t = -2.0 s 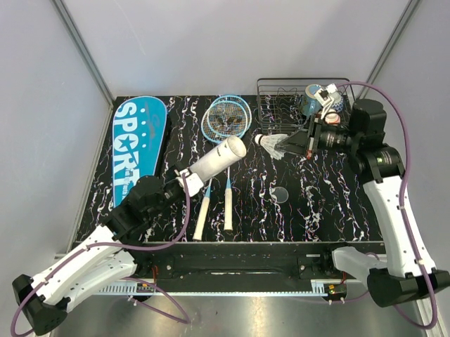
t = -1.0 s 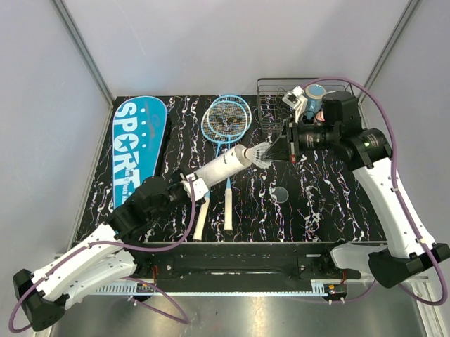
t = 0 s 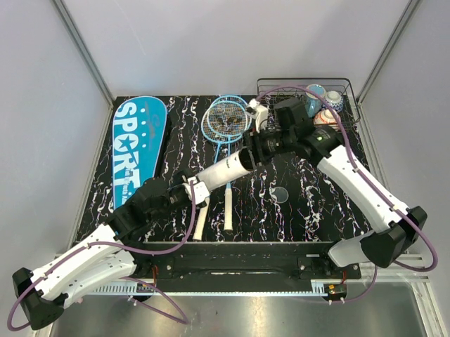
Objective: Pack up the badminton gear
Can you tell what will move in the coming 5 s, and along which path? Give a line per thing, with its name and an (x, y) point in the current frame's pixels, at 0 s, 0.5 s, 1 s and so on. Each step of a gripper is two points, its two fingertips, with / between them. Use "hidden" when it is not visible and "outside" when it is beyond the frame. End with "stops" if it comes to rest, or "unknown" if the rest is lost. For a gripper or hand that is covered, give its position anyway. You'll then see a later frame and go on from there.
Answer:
white shuttlecock tube: (219, 173) (203, 153) (196, 144) (195, 142) (194, 141) (194, 141) (195, 141) (196, 142) (209, 156) (213, 159) (209, 156)
white shuttlecock: hidden (245, 153) (244, 154) (243, 155) (241, 156) (242, 159) (244, 164) (247, 162) (270, 120) (253, 107) (236, 124)
robot's left gripper: (199, 174)/(207, 190) (186, 165)/(198, 179) (168, 155)/(184, 165) (169, 155)/(185, 166) (170, 155)/(186, 166) (171, 156)/(187, 167) (172, 156)/(187, 167) (173, 156)/(188, 168) (189, 165)/(202, 179) (192, 166)/(204, 181) (187, 163)/(200, 177)
robot's right gripper: (233, 168)/(241, 163) (266, 138)/(288, 139) (268, 172)/(286, 175) (268, 162)/(286, 166) (248, 141)/(263, 146) (236, 145)/(252, 149) (246, 151)/(250, 151) (253, 150)/(253, 150) (279, 102)/(279, 102) (262, 93)/(262, 93) (241, 112)/(241, 112)

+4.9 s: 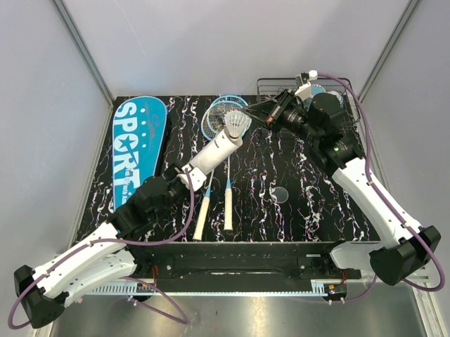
white shuttlecock tube: (210, 157) (205, 151) (206, 152) (201, 145) (193, 140) (190, 138) (191, 138) (192, 138) (193, 138) (194, 139) (218, 165)
clear round tube lid: (279, 194) (279, 194) (279, 194) (279, 194) (279, 194) (285, 196) (302, 199) (317, 202) (317, 204) (309, 199) (271, 165)
robot's left gripper: (188, 164)/(201, 178) (184, 161)/(198, 174) (187, 162)/(200, 176) (178, 157)/(193, 169) (168, 153)/(185, 163) (170, 153)/(187, 164) (170, 154)/(187, 164) (170, 154)/(187, 164) (171, 154)/(187, 164) (172, 154)/(188, 164) (197, 170)/(207, 185)
robot's right gripper: (243, 109)/(243, 109) (235, 127)/(236, 128) (230, 141)/(239, 139) (261, 124)/(278, 127) (255, 179)/(274, 182) (263, 194)/(272, 195) (265, 195)/(272, 195) (298, 183)/(309, 189) (307, 191)/(316, 197) (304, 195)/(304, 195) (267, 165)/(267, 165)

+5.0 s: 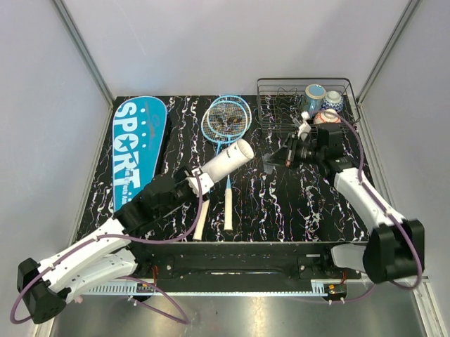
white shuttlecock tube: (219, 167) (225, 176) (225, 179) (225, 182) (224, 185) (223, 190) (217, 194) (212, 189) (217, 164) (259, 155) (309, 182)
clear round tube lid: (268, 163) (255, 155) (255, 161) (256, 167) (256, 173) (254, 179) (244, 184) (236, 177) (238, 124) (282, 97) (338, 137)
robot's left gripper: (198, 171)/(208, 186) (204, 177)/(212, 194) (203, 178)/(211, 195) (205, 180)/(212, 197) (206, 181)/(212, 198) (204, 185)/(211, 203) (202, 190)/(208, 208) (197, 193)/(204, 210) (197, 163)/(211, 176) (277, 148)/(290, 155) (312, 183)/(324, 187)
robot's right gripper: (264, 162)/(264, 162) (251, 158)/(251, 158) (256, 171)/(256, 171) (255, 173)/(255, 173) (251, 174)/(251, 174) (248, 181)/(248, 181) (243, 189)/(240, 188) (228, 178)/(225, 179) (262, 134)/(269, 132) (319, 135)/(340, 141) (328, 147)/(349, 153)

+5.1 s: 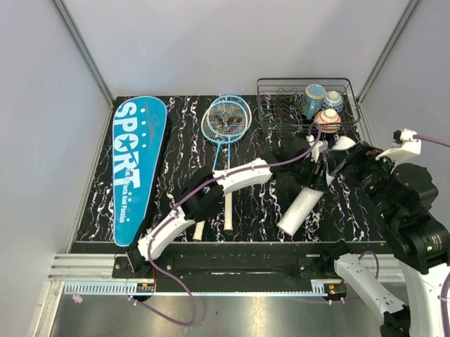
clear round tube lid: (346, 143) (342, 153) stops
blue SPORT racket bag: (138, 164) (138, 164) (138, 164) (138, 164) (138, 164) (137, 165) (147, 162) (169, 159) (180, 161) stops
robot's left gripper: (314, 184)/(326, 188) (309, 181)/(321, 186) (304, 176)/(320, 187) (270, 153)/(289, 166) (140, 169)/(162, 166) (142, 172)/(159, 170) (153, 167)/(153, 167) (164, 155)/(164, 155) (172, 154)/(172, 154) stops
robot's right gripper: (326, 149)/(347, 155) (316, 156)/(336, 163) (316, 156)/(336, 163) (309, 154)/(329, 161) (234, 175)/(251, 175) (197, 202)/(202, 200) (191, 206)/(197, 204) (196, 169)/(209, 169) (187, 169)/(198, 171) (198, 174)/(209, 177) (200, 181)/(206, 184)

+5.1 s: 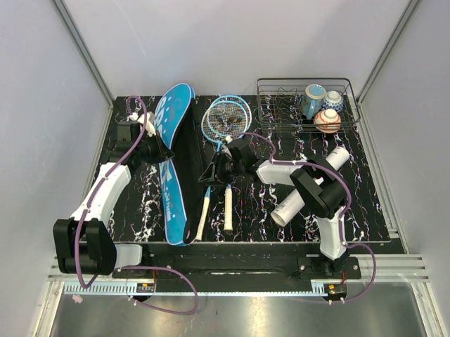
blue SPORT racket bag: (180, 162) (179, 162) (179, 162) (179, 163) (179, 163) (177, 161) (175, 158) (175, 156) (175, 155) stops
robot's left gripper: (172, 154)/(172, 154) (173, 155)/(173, 155) (174, 154)/(174, 154) (175, 155)/(175, 155) (175, 155)/(175, 155) (175, 156)/(176, 156) (173, 156)/(185, 153) (176, 166)/(187, 164) (179, 167)/(191, 165) (182, 182)/(193, 180) (189, 167)/(189, 167)
robot's right gripper: (200, 181)/(206, 184) (205, 187)/(213, 191) (203, 187)/(209, 190) (201, 192)/(207, 195) (200, 201)/(207, 205) (195, 198)/(195, 199) (186, 172)/(186, 172) (182, 166)/(182, 166) (185, 167)/(185, 167) (186, 161)/(186, 161) (195, 155)/(201, 159)

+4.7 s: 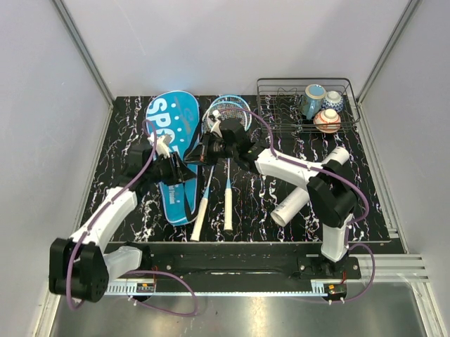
blue SPORT racket bag: (175, 153) (174, 151) (172, 151) (172, 151) (168, 151) (162, 152) (159, 154) (162, 158) (169, 163) (172, 165) (174, 165)
blue badminton racket: (214, 164) (214, 164) (214, 164) (214, 164) (211, 163) (205, 161) stops
robot's left gripper: (191, 176)/(195, 175) (186, 162)/(186, 162) (184, 160)/(184, 160) (184, 161)/(184, 161) (186, 163)/(186, 163) (186, 167)/(186, 167) (186, 167)/(186, 167) (163, 181)/(169, 176) (170, 176)/(183, 170) (174, 167)/(187, 163) (182, 164)/(184, 163)
robot's right gripper: (185, 161)/(185, 161) (214, 146)/(222, 152) (204, 159)/(208, 161) (194, 153)/(199, 155) (189, 155)/(193, 157) (184, 149)/(187, 150) (185, 152)/(186, 152) (182, 147)/(182, 147) (181, 139)/(181, 139) (183, 144)/(183, 144) (183, 143)/(183, 143)

